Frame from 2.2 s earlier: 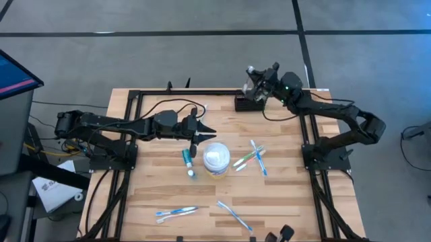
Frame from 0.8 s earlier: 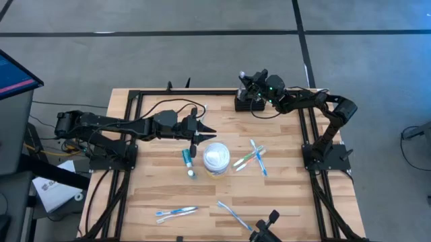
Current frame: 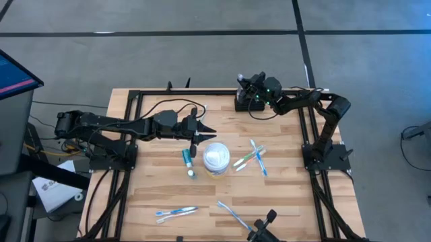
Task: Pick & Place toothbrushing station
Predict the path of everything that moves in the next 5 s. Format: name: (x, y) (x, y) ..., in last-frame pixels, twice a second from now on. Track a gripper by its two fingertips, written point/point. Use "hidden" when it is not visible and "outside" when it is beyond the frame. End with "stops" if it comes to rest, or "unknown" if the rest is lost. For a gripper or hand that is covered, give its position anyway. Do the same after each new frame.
robot's left gripper: (216, 132)/(216, 135) (216, 132)/(216, 135) (216, 132)/(216, 135) (216, 132)/(216, 135) (216, 132)/(216, 135) (207, 121)/(208, 124) (200, 113)/(201, 115) (199, 122)/(200, 124) stops
robot's right gripper: (238, 79)/(238, 78) (237, 80)/(238, 79) (236, 81)/(239, 78) (236, 77)/(241, 72) (241, 75)/(246, 69) (241, 90)/(245, 84) (240, 97)/(242, 92) (240, 99)/(243, 94) stops

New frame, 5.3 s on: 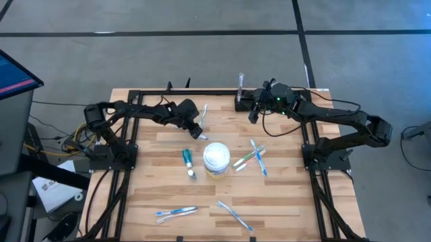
wrapped green toothbrush: (201, 119) (201, 119) (204, 120) (212, 110) (219, 101) (225, 100) (226, 104) (227, 103) (227, 104) (227, 104) (230, 98)
robot's left gripper: (195, 126)/(199, 130) (196, 127)/(199, 130) (197, 129)/(198, 130) (201, 117)/(201, 117) (207, 110)/(207, 111) (214, 113)/(214, 114) (215, 115)/(215, 116) (216, 115)/(216, 116) (216, 115)/(216, 116) (215, 113)/(216, 116) (213, 112)/(215, 118)
robot's right gripper: (241, 101)/(243, 96) (240, 101)/(243, 96) (240, 102)/(242, 97) (240, 102)/(242, 97) (234, 102)/(236, 97) (232, 106)/(233, 100) (233, 104)/(233, 98) (229, 105)/(229, 99) (228, 102)/(228, 99) (228, 101)/(228, 101) (233, 94)/(233, 94)

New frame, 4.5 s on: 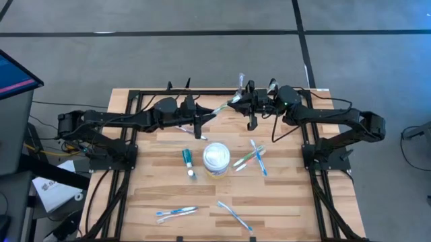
wrapped green toothbrush: (227, 104) (230, 98) (239, 87) (245, 84) (248, 81) (244, 82) (241, 86) stops
robot's right gripper: (228, 101)/(228, 101) (233, 94)/(233, 94) (240, 84)/(240, 83) (246, 79)/(246, 79) (247, 78)/(247, 77) (244, 79)/(244, 79) (238, 81)/(238, 80) (236, 84)/(236, 83) (235, 83)/(237, 81) (237, 85)/(238, 82) (237, 82)/(240, 77)

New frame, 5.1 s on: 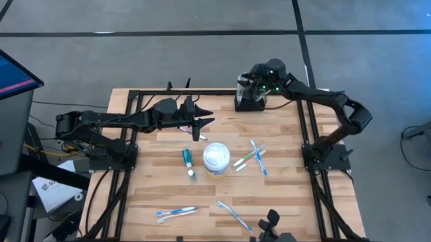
robot's left gripper: (213, 114)/(215, 119) (210, 118)/(212, 123) (199, 113)/(202, 118) (192, 120)/(194, 125) (183, 122)/(186, 125) (175, 128)/(179, 129) (175, 124)/(178, 125) (169, 126)/(172, 128) (171, 125)/(174, 128) (173, 125)/(176, 128) (176, 126)/(176, 126)
robot's right gripper: (237, 81)/(241, 76) (240, 86)/(243, 81) (239, 95)/(241, 91) (238, 98)/(239, 93) stops

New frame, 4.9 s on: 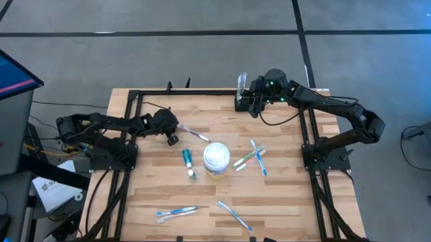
wrapped pink-purple toothbrush: (195, 133) (195, 133) (195, 133) (196, 133) (196, 133) (197, 133) (194, 136) (193, 134) (190, 126) (196, 118) (211, 119)
robot's left gripper: (176, 127)/(176, 127) (177, 127)/(177, 128) (176, 124)/(177, 127) (180, 125)/(182, 128) (181, 125)/(182, 128) (180, 125)/(182, 129) (184, 127)/(184, 127) (184, 119)/(184, 119) (186, 111)/(186, 111) (193, 104)/(193, 104) (210, 105)/(210, 105)
robot's right gripper: (239, 100)/(240, 96) (239, 101)/(241, 96) (239, 101)/(241, 96) (239, 101)/(240, 97) (237, 103)/(239, 99) (237, 103)/(238, 98) (237, 103)/(238, 98) (237, 103)/(238, 98) (234, 106)/(235, 101) (228, 110)/(229, 105) (225, 115)/(225, 109)

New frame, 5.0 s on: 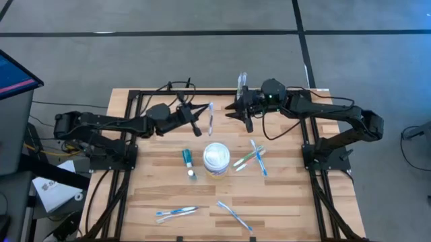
wrapped pink-purple toothbrush: (211, 119) (217, 119) (216, 119) (215, 118) (214, 118) (215, 116) (221, 106) (229, 93) (242, 84) (250, 81) (255, 81)
robot's right gripper: (225, 115)/(225, 109) (224, 115)/(224, 109) (218, 116)/(217, 110) (218, 112)/(217, 108) (217, 111)/(217, 111) (218, 110)/(218, 110) (223, 101)/(223, 101) (231, 88)/(231, 88) (245, 79)/(245, 79) (256, 73)/(256, 73) (262, 73)/(262, 73)

